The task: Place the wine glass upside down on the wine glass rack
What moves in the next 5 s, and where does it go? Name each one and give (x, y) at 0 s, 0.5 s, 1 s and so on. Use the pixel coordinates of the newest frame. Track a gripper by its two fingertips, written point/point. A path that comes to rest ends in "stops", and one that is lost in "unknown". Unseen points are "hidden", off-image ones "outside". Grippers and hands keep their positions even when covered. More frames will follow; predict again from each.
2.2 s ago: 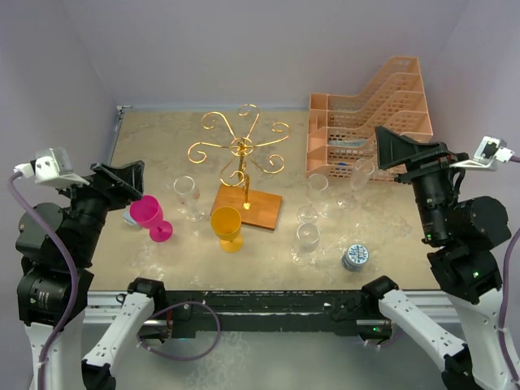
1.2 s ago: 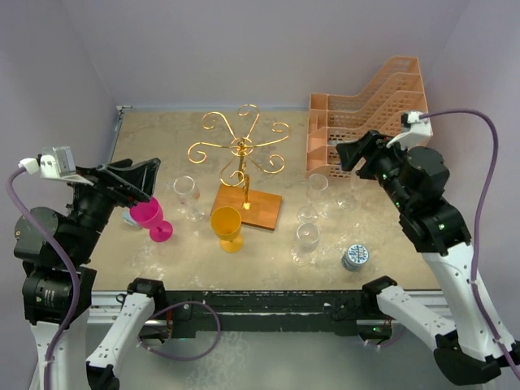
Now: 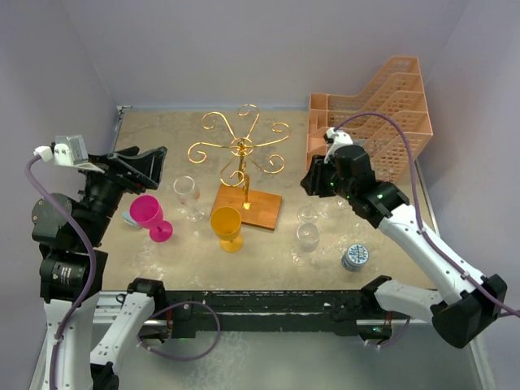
clear champagne flute: (314, 197) (315, 190) (315, 183) (315, 175) (325, 158) (336, 141) (341, 126) (324, 129) (312, 131) (306, 131) (302, 131)
robot's left gripper: (139, 146)/(163, 146) (129, 149)/(155, 147) (127, 151)/(153, 149) (150, 147)/(173, 150) (188, 143)/(196, 147) (241, 143)/(246, 142) (287, 132)/(292, 130) (287, 110)/(289, 107) (278, 103)/(278, 101) (273, 94)/(273, 94) (269, 93)/(269, 93)
robot's right gripper: (302, 182)/(312, 181) (306, 183)/(313, 183) (310, 179)/(310, 179) (326, 163)/(326, 163) (362, 148)/(362, 148) (395, 139)/(395, 139) (374, 136)/(374, 136) (357, 140)/(357, 140) (348, 143)/(348, 143) (342, 150)/(342, 150) (344, 157)/(345, 157)

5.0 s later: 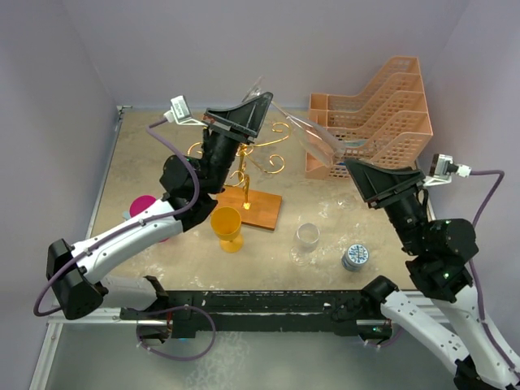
clear champagne flute: (301, 131) (298, 139) (300, 167) (301, 175) (304, 177) (322, 171) (326, 163) (303, 162) (290, 169) (280, 172) (274, 172)
robot's left gripper: (268, 93)/(268, 93) (281, 100)/(282, 100) (303, 137)/(303, 138) (306, 148)/(306, 149) (306, 153)/(308, 157) (262, 143)/(275, 153) (162, 150)/(182, 153) (165, 156)/(186, 158) (177, 155)/(197, 160) (173, 155)/(193, 160) (173, 154)/(192, 160)
robot's right gripper: (346, 157)/(347, 156) (341, 135)/(358, 126) (289, 164)/(302, 146) (290, 161)/(295, 153) (293, 165)/(293, 164) (324, 153)/(324, 152) (328, 141)/(328, 141) (298, 146)/(298, 146) (284, 158)/(285, 158) (276, 162)/(276, 161) (265, 162)/(265, 161)

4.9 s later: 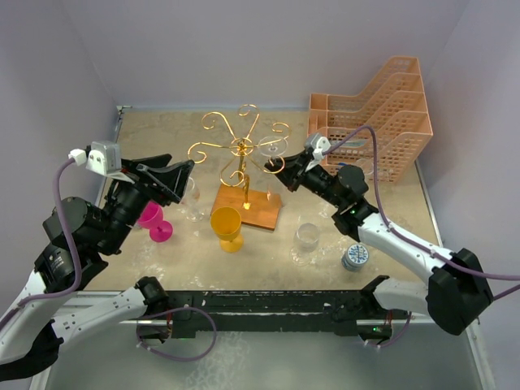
clear champagne flute: (275, 172) (273, 176) (275, 181) (279, 185) (276, 181) stops
robot's left gripper: (173, 154)/(192, 160) (173, 154)/(192, 160) (175, 153)/(194, 159) (180, 152)/(199, 158) stops
robot's right gripper: (266, 162)/(267, 162) (262, 167)/(262, 167) (262, 174)/(262, 173) (270, 176)/(270, 175) (268, 170)/(269, 170) (267, 174)/(275, 163) (287, 178)/(298, 170) (297, 200)/(307, 197) (302, 220)/(310, 217) (295, 232)/(303, 228) (296, 226)/(306, 223)

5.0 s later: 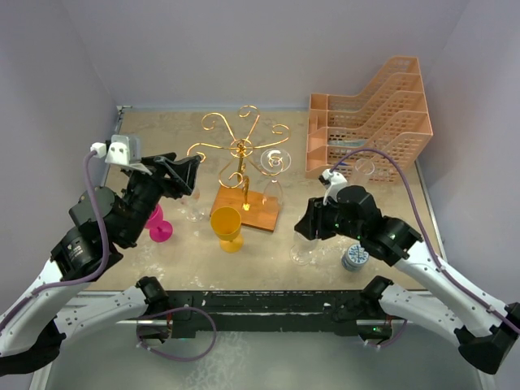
clear wine glass: (305, 242) (305, 242) (299, 239) (296, 238) (296, 238) (296, 238) (297, 237) (302, 227) (307, 218) (322, 193) (345, 148)
robot's left gripper: (178, 153)/(199, 155) (168, 154)/(189, 155) (163, 157)/(184, 157) (168, 162)/(188, 161) (173, 164)/(193, 163) (180, 165)/(198, 164) (180, 163)/(199, 162) (178, 164)/(196, 163) (190, 163)/(208, 163) (201, 157)/(219, 158) (230, 120)/(247, 120)
robot's right gripper: (296, 227)/(306, 224) (290, 231)/(300, 228) (285, 240)/(293, 238) (295, 230)/(297, 229) (298, 223)/(298, 223) (290, 223)/(297, 222) (285, 232)/(295, 230) (288, 225)/(289, 225) (303, 213)/(303, 213) (324, 193)/(324, 193) (366, 140)/(366, 140)

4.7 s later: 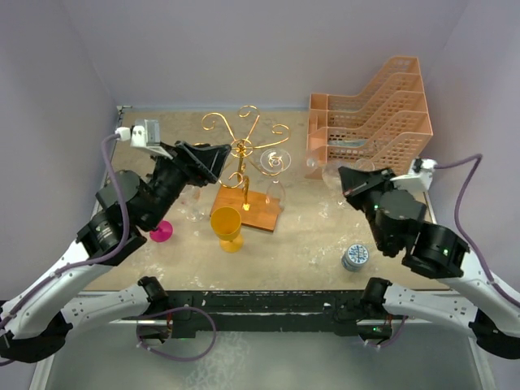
clear wine glass: (334, 172) (355, 126) (353, 116) (335, 107) (316, 110) (301, 115) (286, 119) (270, 123) (251, 123) (234, 123) (223, 128)
robot's left gripper: (212, 144)/(229, 145) (238, 106)/(257, 104) (263, 108)/(278, 105) (283, 96)/(293, 97) (282, 89)/(289, 86) (282, 82)/(283, 81) (275, 82)/(275, 81) (264, 85)/(265, 85) (253, 88)/(254, 89) (236, 96)/(238, 97) (230, 106)/(232, 107)
robot's right gripper: (343, 168)/(343, 168) (371, 127)/(371, 127) (375, 125)/(375, 125) (372, 117)/(371, 117) (338, 124)/(338, 124) (330, 130)/(330, 130) (320, 141)/(318, 141) (305, 155)/(306, 152) (321, 156)/(329, 147) (265, 112)/(268, 115) (235, 92)/(241, 101)

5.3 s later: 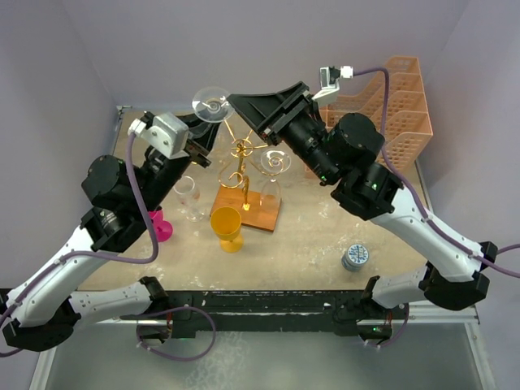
clear wine glass: (217, 131) (213, 131) (209, 121) (209, 107) (202, 109) (196, 110) (193, 112) (197, 115) (208, 122) (220, 127) (227, 125)
robot's left gripper: (221, 107)/(223, 108) (222, 114)/(224, 115) (190, 125)/(208, 135) (167, 114)/(171, 110) (177, 116)/(180, 111) (181, 112)/(181, 112) (187, 101)/(188, 100) (189, 107)/(190, 106) (199, 112)/(199, 112) (218, 119)/(218, 119) (218, 108)/(219, 108)
robot's right gripper: (231, 96)/(234, 100) (223, 109)/(223, 109) (225, 102)/(225, 102) (216, 96)/(216, 96) (201, 106)/(201, 106) (198, 108)/(198, 108) (237, 110)/(243, 109) (285, 132)/(286, 127) (295, 147)/(294, 143) (295, 149)/(294, 146) (296, 152)/(295, 149)

